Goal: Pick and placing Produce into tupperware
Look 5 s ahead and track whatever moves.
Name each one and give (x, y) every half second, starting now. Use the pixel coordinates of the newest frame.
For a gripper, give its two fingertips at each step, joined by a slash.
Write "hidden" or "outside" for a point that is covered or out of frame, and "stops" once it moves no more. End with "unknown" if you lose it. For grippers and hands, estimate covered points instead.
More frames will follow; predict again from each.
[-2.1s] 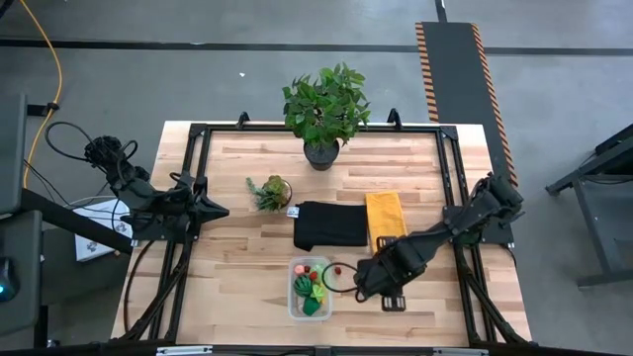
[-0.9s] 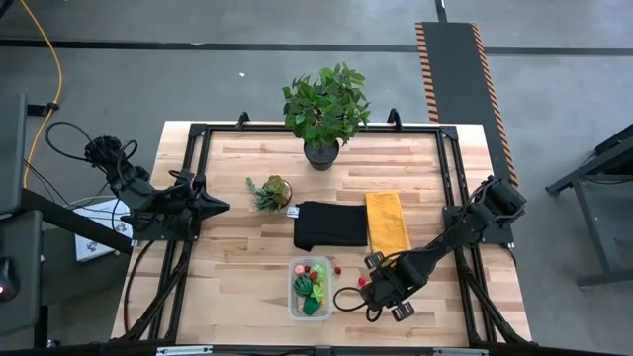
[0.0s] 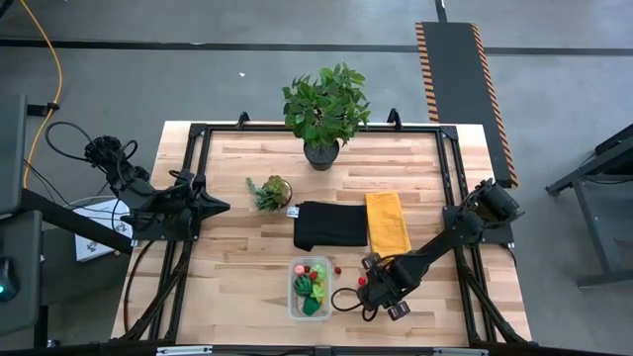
robot's right gripper: (381, 298)/(374, 286) (380, 295)/(374, 283) (380, 293)/(375, 283) (380, 294)/(376, 285) (381, 295)/(377, 286) (381, 293)/(377, 287) (373, 285)/(371, 279) (364, 281)/(363, 274) (339, 277)/(338, 270) (324, 270)/(323, 263) (314, 249)/(315, 243)

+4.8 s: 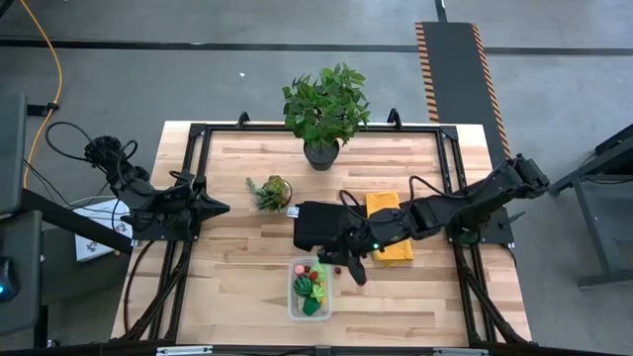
robot's right gripper: (320, 262)/(320, 255) (303, 243)/(303, 237) (299, 239)/(300, 234) (300, 242)/(303, 237) (303, 269)/(306, 263) (310, 279)/(313, 273) (311, 280)/(315, 275) (309, 281)/(315, 271) (297, 266)/(303, 256) (335, 232)/(343, 224) (360, 246)/(369, 243)

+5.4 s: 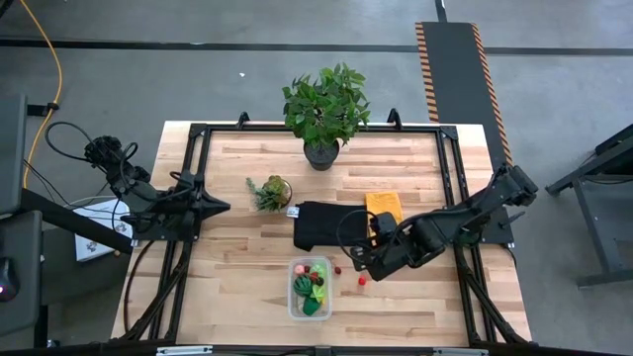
robot's right gripper: (365, 254)/(374, 251) (364, 246)/(374, 247) (367, 238)/(377, 242) (356, 260)/(366, 264) (364, 278)/(373, 281) (359, 277)/(368, 280) (357, 283)/(366, 285) (359, 282)/(368, 284) stops

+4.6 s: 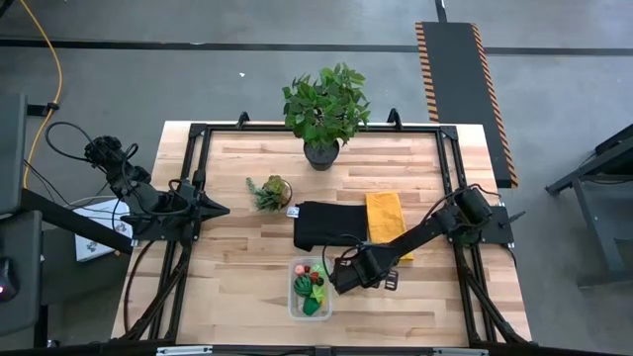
robot's right gripper: (359, 278)/(365, 280) (359, 279)/(365, 280) (355, 280)/(362, 281) (350, 264)/(357, 264) (338, 257)/(344, 256) (316, 269)/(320, 264) (308, 281)/(311, 275) (304, 275)/(308, 271) (307, 275)/(311, 271) (308, 278)/(312, 274) (307, 282)/(314, 276)

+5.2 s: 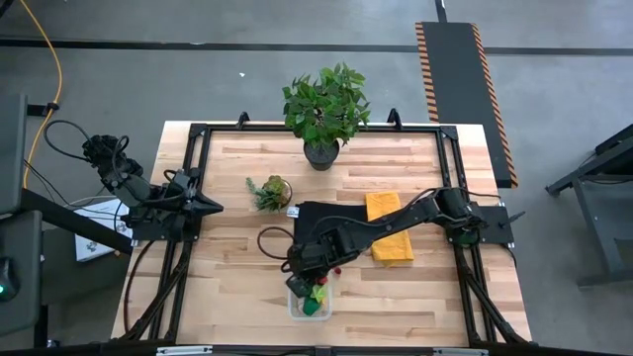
robot's left gripper: (224, 210)/(224, 210) (224, 210)/(224, 210) (224, 210)/(224, 210) (225, 200)/(225, 200) (228, 191)/(228, 191) (237, 186)/(237, 186) (246, 190)/(246, 190) (249, 193)/(249, 193) (250, 197)/(250, 197) (251, 201)/(251, 201) (252, 207)/(252, 207)
robot's right gripper: (303, 283)/(310, 277) (284, 256)/(290, 247) (309, 242)/(316, 233) (331, 259)/(333, 251) (353, 243)/(353, 235) (368, 239)/(367, 234) (374, 244)/(373, 237) (359, 253)/(359, 246) (352, 262)/(352, 256) (355, 275)/(353, 268) (350, 268)/(349, 261)

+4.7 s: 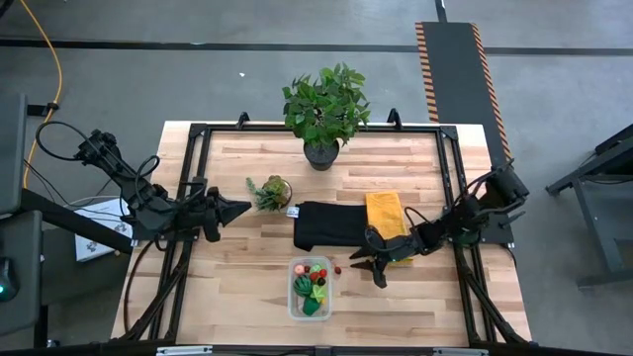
dark red raspberry: (337, 270) (337, 270) (337, 270) (335, 269) (335, 269) (335, 269) (335, 269) (335, 268) (347, 255) (352, 249) (348, 253)
robot's left gripper: (252, 204)/(252, 204) (253, 211)/(253, 211) (253, 216)/(253, 216) (253, 223)/(253, 223) (253, 224)/(253, 224) (253, 224)/(253, 224) (253, 225)/(253, 225) (253, 225)/(253, 225) (253, 225)/(253, 225) (253, 219)/(253, 219) (253, 213)/(253, 213)
robot's right gripper: (351, 268)/(350, 261) (350, 266)/(350, 259) (344, 271)/(344, 262) (335, 276)/(336, 265) (335, 276)/(336, 265) (335, 276)/(336, 265) (333, 275)/(334, 264) (332, 272)/(333, 265) (340, 258)/(341, 251) (353, 257)/(352, 250) (347, 261)/(345, 253)

